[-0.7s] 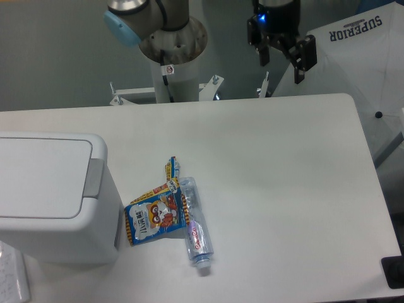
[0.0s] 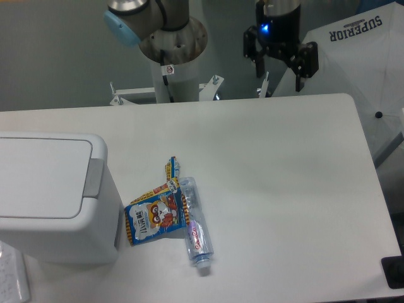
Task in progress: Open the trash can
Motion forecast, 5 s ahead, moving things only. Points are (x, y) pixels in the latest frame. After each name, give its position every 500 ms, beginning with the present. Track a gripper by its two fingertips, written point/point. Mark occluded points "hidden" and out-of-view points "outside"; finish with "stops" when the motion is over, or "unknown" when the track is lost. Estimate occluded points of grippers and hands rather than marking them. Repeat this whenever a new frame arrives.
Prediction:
gripper: (298, 90)/(262, 78) (279, 111)/(237, 106) (247, 154)/(201, 156) (199, 178)/(151, 185) (166, 180)/(116, 184) (151, 181)/(102, 183) (147, 183)/(98, 185) stops

